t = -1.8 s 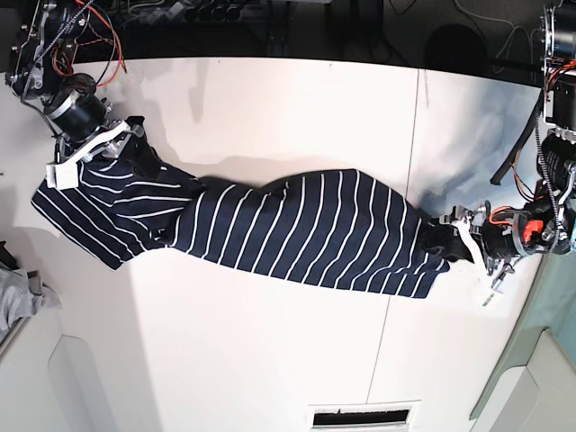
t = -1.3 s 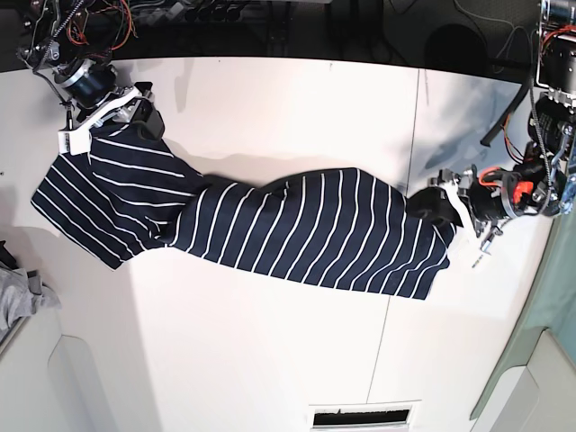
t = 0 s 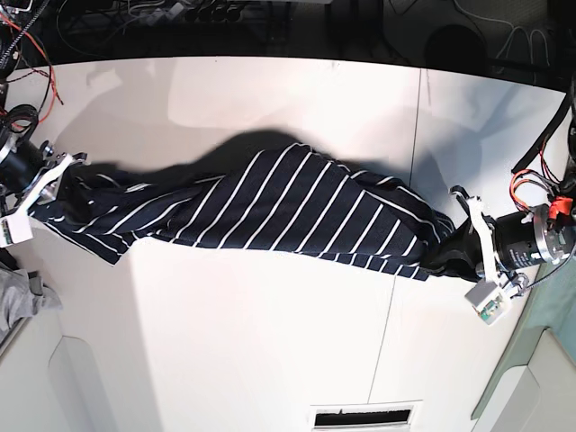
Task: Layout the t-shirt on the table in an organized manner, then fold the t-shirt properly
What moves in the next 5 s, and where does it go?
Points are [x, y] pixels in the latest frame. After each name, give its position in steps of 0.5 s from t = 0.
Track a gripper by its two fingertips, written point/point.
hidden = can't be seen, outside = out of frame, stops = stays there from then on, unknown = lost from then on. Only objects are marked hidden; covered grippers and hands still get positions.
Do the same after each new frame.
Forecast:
navy striped t-shirt: [261, 209] [256, 206] [252, 203] [248, 200] [253, 200] [246, 189] [239, 174] [241, 164] [243, 160] stops
robot's left gripper: [415, 266]/[414, 264] [388, 235]/[379, 232] [406, 244]/[396, 237] [442, 209]/[424, 203] [383, 194]/[383, 194] [469, 235]/[468, 235] [473, 220]/[472, 220] [483, 219]/[470, 209] [461, 208]/[445, 196] [424, 181]/[402, 170] [415, 168]/[405, 166]
robot's right gripper: [91, 229]/[90, 230] [111, 218]/[93, 215] [146, 170]/[126, 169] [189, 170]/[169, 171] [191, 192]/[190, 192] [116, 157]/[115, 157] [110, 92]/[109, 92] [95, 76]/[76, 80] [32, 94]/[15, 93] [97, 102]/[78, 100] [136, 116]/[133, 116]

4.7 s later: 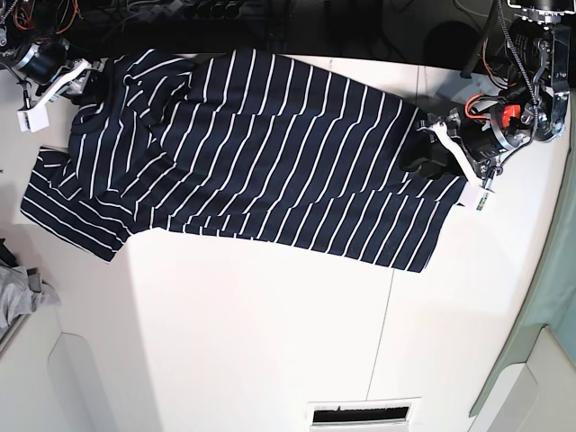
navy striped t-shirt: [243, 157] [245, 156] [248, 164] [270, 158] [292, 161] [299, 197] [266, 248] [259, 255] [256, 255] [253, 255] [261, 250]
robot's left gripper: [417, 183]/[395, 175] [408, 163]/[408, 163] [451, 218]/[451, 217] [518, 235]/[518, 235] [543, 238]/[542, 238] [471, 318]/[470, 318] [412, 327]/[396, 328] [453, 273]/[432, 270] [485, 231]/[464, 234] [463, 225]/[444, 229] [463, 228]/[462, 229]
robot's right gripper: [114, 112]/[94, 111] [137, 120]/[136, 120] [121, 120]/[120, 120] [117, 121]/[115, 122] [126, 119]/[124, 120] [67, 253]/[65, 254] [84, 307]/[61, 297] [103, 224]/[80, 215] [84, 204]/[59, 192] [120, 214]/[97, 204] [133, 197]/[132, 197]

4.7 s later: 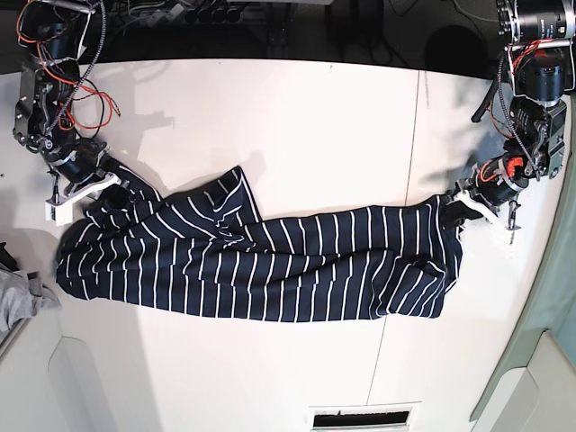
navy striped t-shirt: [252, 256] [267, 247] [267, 232] [264, 215] [264, 206] [265, 202] [266, 198] [265, 198] [264, 198] [253, 208] [236, 224]
robot's left gripper: [436, 219]/[434, 220] [501, 295]/[500, 295] [506, 320]/[505, 320] [502, 241]/[500, 241] [490, 163]/[486, 162] [491, 177]/[481, 175] [475, 220]/[464, 219] [456, 169]/[444, 168] [446, 201]/[434, 197] [435, 190]/[423, 187] [435, 163]/[423, 160]
robot's right gripper: [123, 206]/[122, 206] [91, 239]/[90, 238] [32, 257]/[32, 257] [50, 178]/[49, 178] [59, 129]/[45, 125] [6, 175]/outside [81, 225]/[81, 225] [93, 216]/[93, 216] [131, 288]/[110, 286] [176, 279]/[175, 279] [87, 368]/[63, 363]

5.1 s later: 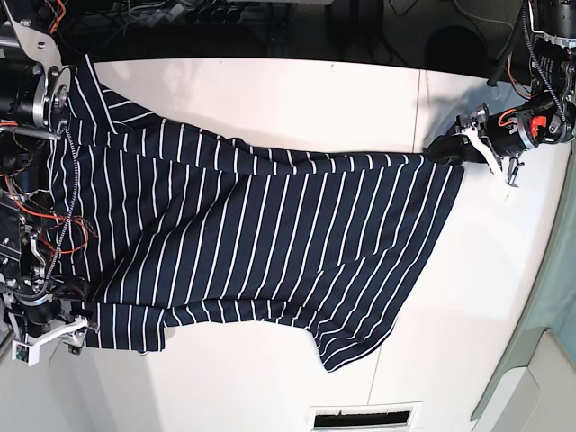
navy striped t-shirt: [232, 227] [228, 227] [223, 227] [220, 227] [225, 219] [225, 213] [225, 208] [227, 205] [227, 204] [226, 193] [225, 187]
robot's left gripper: [436, 162]/[423, 159] [440, 164]/[427, 160] [472, 194]/[459, 192] [440, 176]/[427, 174] [429, 178]/[428, 178] [458, 208]/[457, 207] [449, 208]/[436, 201] [465, 219]/[454, 214] [439, 197]/[428, 193] stops
robot's right gripper: [81, 359]/[48, 348] [108, 257]/[75, 249] [52, 189]/[22, 175] [50, 116]/[25, 102] [72, 110]/[71, 109] [48, 114]/[47, 114] [59, 113]/[38, 108] [4, 114]/outside [75, 96]/[55, 91] [98, 66]/[97, 66] [111, 45]/[90, 51]

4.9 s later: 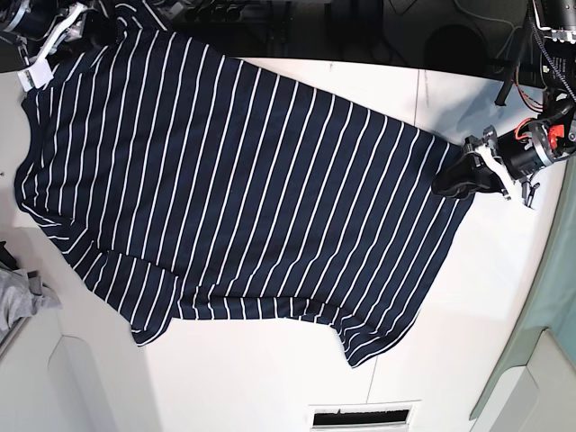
navy striped t-shirt: [225, 187] [225, 186] [225, 186] [225, 186] [236, 190] [236, 192] [238, 193] [239, 193] [226, 194] [213, 195] [212, 192]
robot's left gripper: [441, 196]/[429, 191] [442, 196]/[430, 192] [427, 206]/[427, 206] [432, 209]/[431, 209] [427, 181]/[426, 180] [402, 167]/[401, 167] [411, 202]/[410, 202] [420, 185]/[419, 184] [418, 182]/[417, 182] [419, 183]/[418, 183] [408, 195]/[407, 195]
robot's right gripper: [110, 43]/[90, 48] [67, 97]/[52, 99] [34, 129]/[34, 129] [37, 128]/[37, 128] [72, 193]/[71, 193] [90, 243]/[90, 243] [68, 248]/[68, 248] [84, 154]/[84, 154] [55, 129]/[55, 129] [33, 121]/[33, 121] [21, 133]/[20, 133]

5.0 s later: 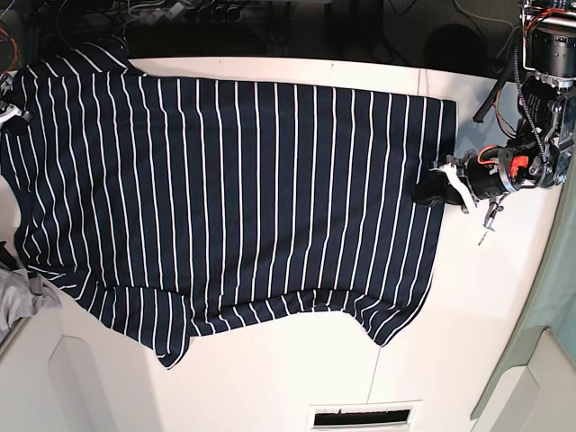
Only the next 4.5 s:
robot's left gripper: [408, 195]/[407, 195] [423, 183]/[423, 183] [403, 134]/[396, 129] [402, 127]/[393, 120] [400, 126]/[389, 116] [403, 130]/[391, 121] [442, 153]/[424, 143] [458, 142]/[438, 134] [452, 121]/[432, 113] [423, 114]/[422, 113]
robot's right gripper: [21, 133]/[20, 133] [3, 141]/[2, 141] outside [16, 88]/[0, 83] [20, 85]/[4, 79] [24, 90]/[15, 84] [25, 91]/[16, 86] [31, 100]/[23, 95] [32, 99]/[24, 93] [31, 93]/[30, 93]

